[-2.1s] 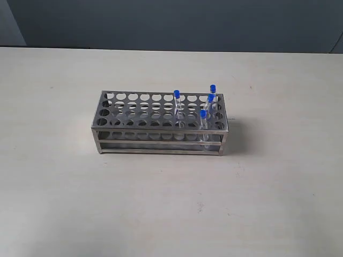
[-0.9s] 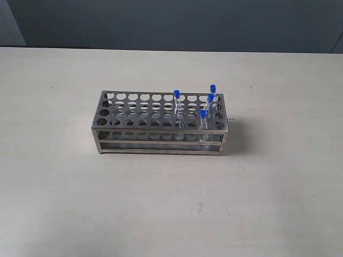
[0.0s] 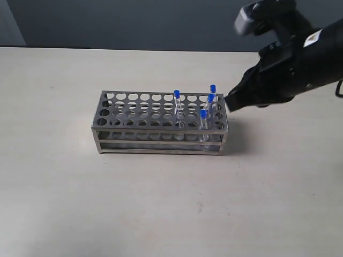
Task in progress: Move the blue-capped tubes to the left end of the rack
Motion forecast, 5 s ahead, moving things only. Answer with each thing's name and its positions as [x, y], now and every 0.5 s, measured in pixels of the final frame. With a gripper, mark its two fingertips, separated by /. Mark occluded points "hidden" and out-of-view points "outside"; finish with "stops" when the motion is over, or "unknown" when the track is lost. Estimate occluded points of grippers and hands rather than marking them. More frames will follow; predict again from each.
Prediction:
blue-capped clear tube: [205, 130] [205, 130] [205, 130] [205, 130] hidden [206, 120] [210, 91] [146, 59] [109, 70] [106, 77] [106, 78]
robot's right gripper: [229, 95]/[229, 95] [254, 108]/[254, 108] [207, 129]/[219, 121] [198, 123]/[210, 116] [194, 117]/[206, 111] [197, 111]/[203, 108] [202, 71]/[209, 68] [133, 30]/[140, 26] [87, 55]/[93, 51] [92, 67]/[97, 63] [91, 68]/[96, 64]

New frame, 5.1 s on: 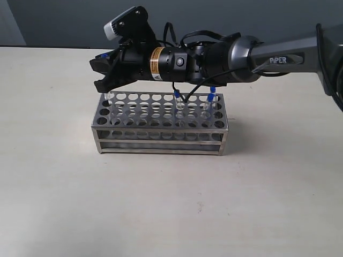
blue-capped clear tube: [106, 78] [112, 86] [112, 96] [111, 102] [110, 105] stops
robot's right gripper: [91, 68]/[96, 64] [100, 70]/[104, 67] [93, 84]/[98, 81] [94, 87]/[98, 83] [85, 90]/[99, 80] [86, 68]/[105, 58] [155, 54]/[165, 49] [170, 118]/[179, 111] [173, 121]/[187, 109] [198, 83]/[211, 74] [268, 110]/[277, 108]

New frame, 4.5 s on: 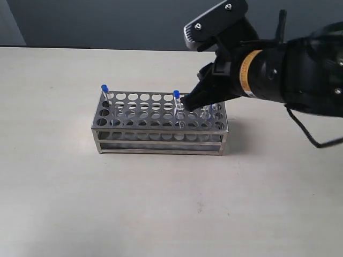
blue-capped clear tube: [206, 113] [206, 113] [206, 113] [206, 113] [206, 113] [206, 113] [206, 113] [206, 113] [206, 113] [206, 112] [207, 99]
robot's right gripper: [198, 83]/[211, 74] [268, 110]/[277, 108] [217, 109]/[217, 109] [217, 120]/[229, 115] [207, 112]/[219, 107] [209, 111]/[214, 109] [212, 83]/[212, 83] [208, 75]/[208, 75] [202, 103]/[218, 97] [199, 103]/[210, 99] [201, 86]/[208, 84]

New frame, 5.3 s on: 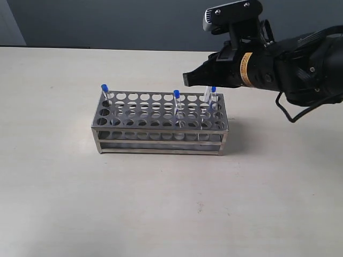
blue-capped clear tube: [211, 81] [157, 69] [103, 68] [111, 79] [113, 79] [109, 88] [107, 92] [105, 94] [104, 95] stops
robot's right gripper: [203, 71]/[210, 69] [166, 53]/[173, 51] [94, 51]/[101, 50] [105, 64]/[112, 62] [107, 68]/[113, 65] [98, 80]/[105, 78] [97, 84]/[103, 81] [90, 90]/[96, 87] [88, 92]/[94, 89] [88, 92]/[94, 88] [84, 80]/[90, 77]

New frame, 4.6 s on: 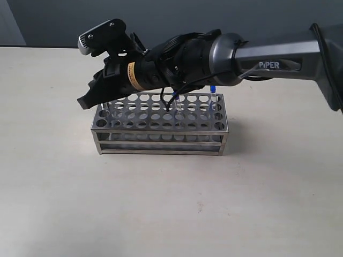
blue-capped clear tube: [103, 96] [102, 93] [101, 93] [102, 98] [105, 105] [104, 105] hidden hidden hidden hidden [102, 104]
robot's right gripper: [88, 92]/[94, 88] [81, 79]/[87, 76] [81, 90]/[87, 86] [66, 101]/[83, 91] [67, 90]/[74, 86] [60, 96]/[74, 86] [79, 105]/[91, 93] [82, 104]/[94, 92] [84, 109]/[95, 98] [89, 108]/[94, 103] [84, 108]/[89, 103]

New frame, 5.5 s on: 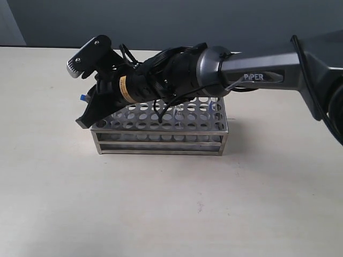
robot's right gripper: [82, 107]/[87, 102] [73, 114]/[87, 101] [77, 110]/[88, 101] [85, 103]/[85, 103] [78, 110]/[89, 100] [83, 106]/[88, 101] [83, 105]/[89, 100] [79, 109]/[89, 99] [80, 111]/[94, 98] [87, 110]/[94, 104] [90, 103]/[95, 97]

